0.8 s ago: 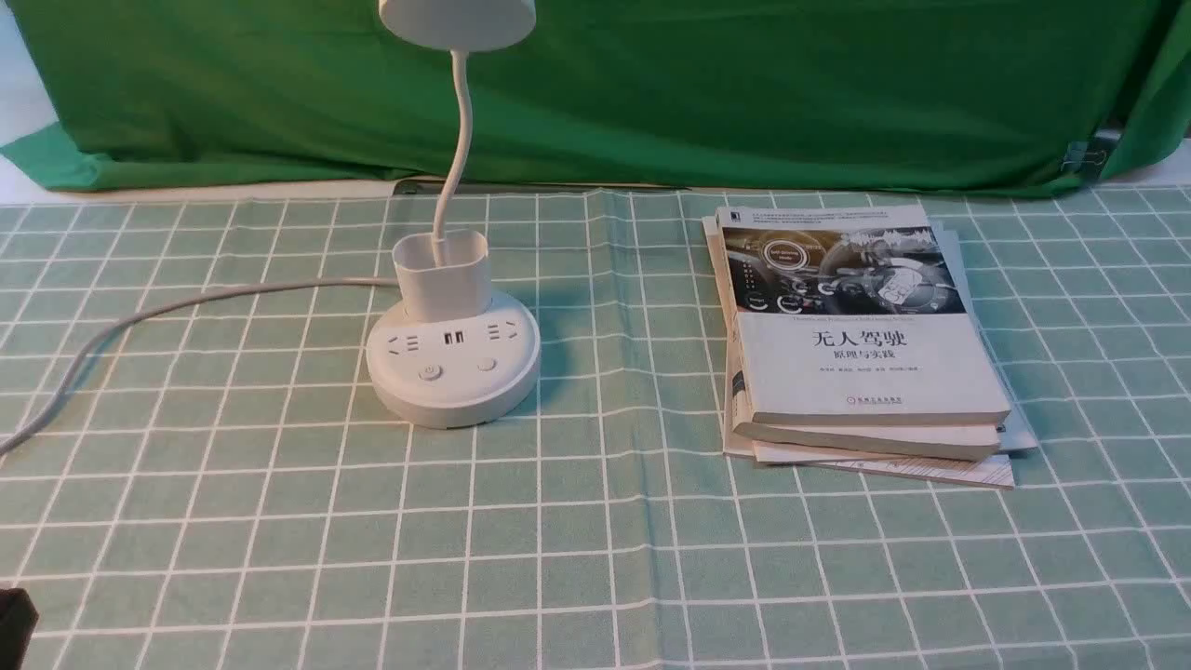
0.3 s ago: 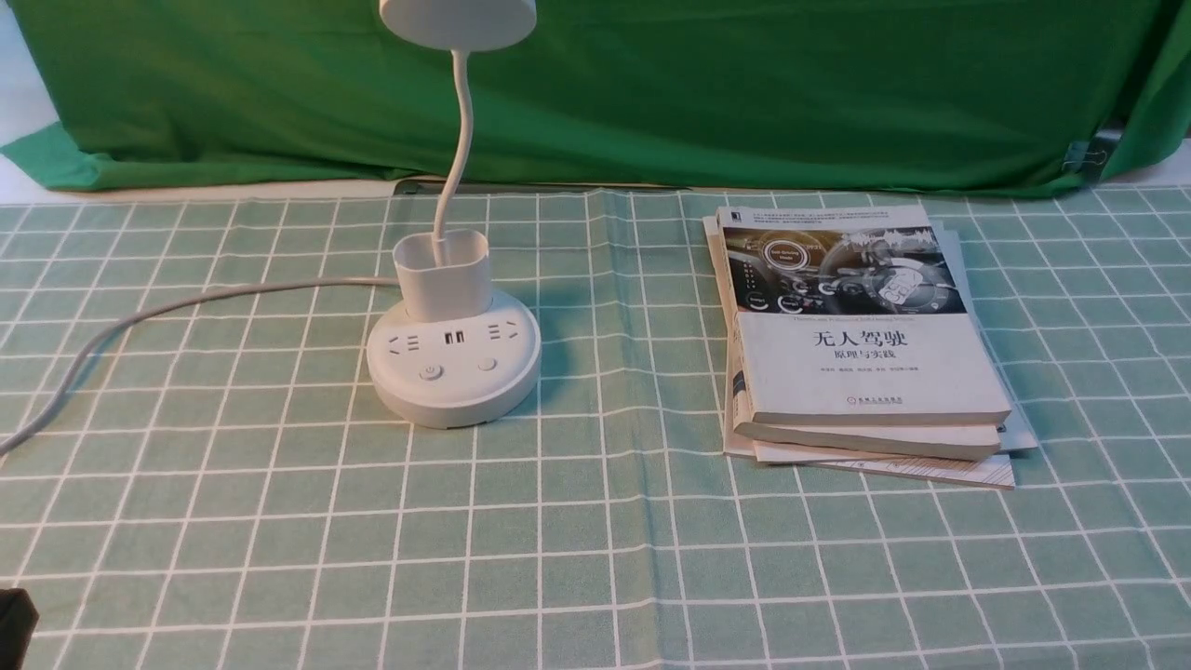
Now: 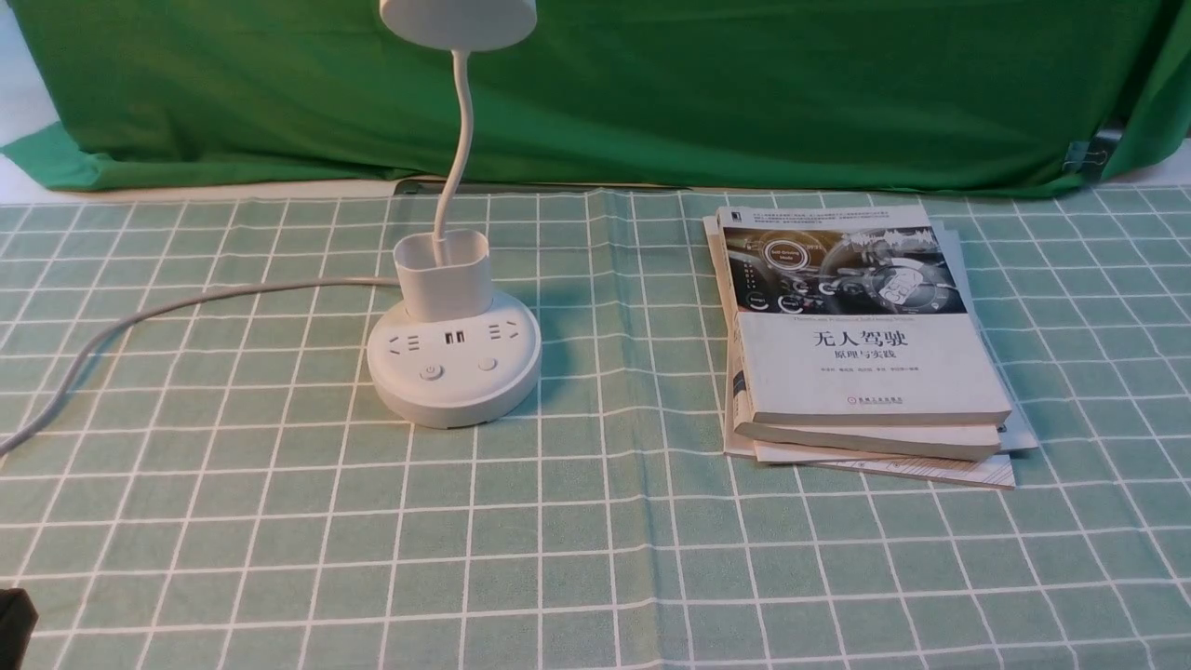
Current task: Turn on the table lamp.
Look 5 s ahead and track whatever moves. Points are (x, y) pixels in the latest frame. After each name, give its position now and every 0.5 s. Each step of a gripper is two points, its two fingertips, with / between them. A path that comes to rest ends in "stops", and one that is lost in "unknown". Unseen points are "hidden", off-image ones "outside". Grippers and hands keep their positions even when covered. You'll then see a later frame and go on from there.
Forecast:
robot's left gripper: (20, 586)/(24, 587) outside outside outside (400, 349)/(403, 349) (491, 331)/(493, 332) (495, 329)/(498, 329) (501, 328)/(504, 328) (497, 323)/(500, 324) (497, 345)/(500, 346) (492, 338)/(495, 338)

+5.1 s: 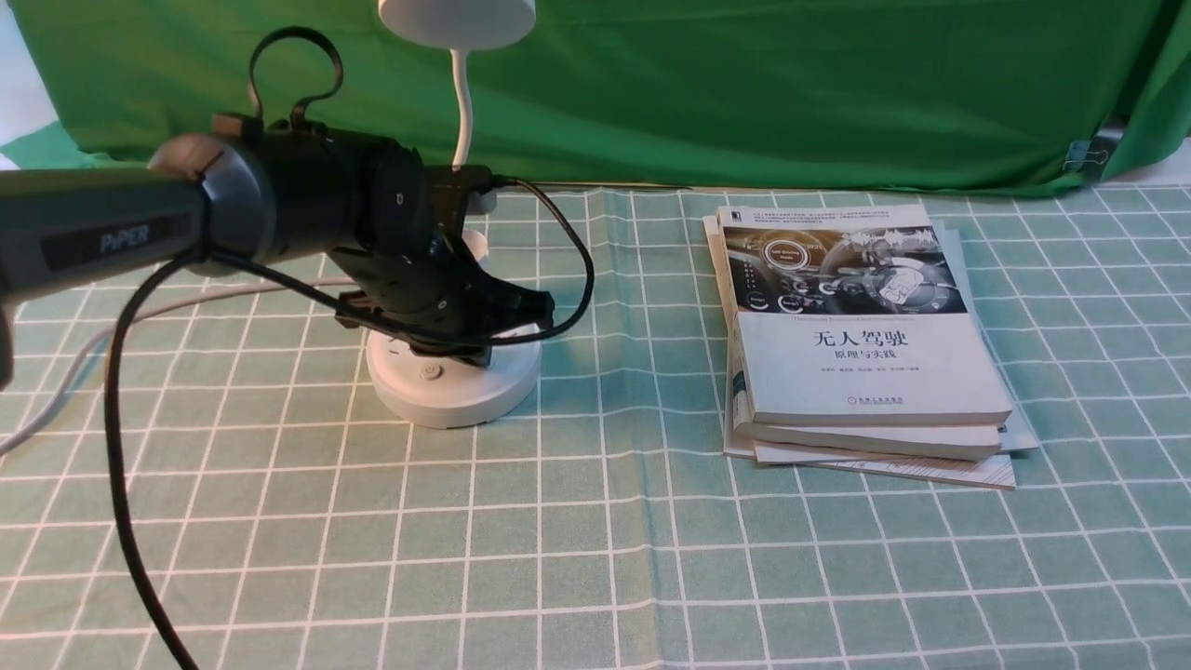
robot's left gripper: (490, 331)/(493, 331) (499, 330)/(502, 331) (503, 320)/(505, 320) (501, 342)/(504, 342) (506, 322)/(509, 322) (548, 388)/(551, 388) (336, 389)/(340, 391) (318, 639)/(321, 643) outside outside (24, 588)/(29, 588)

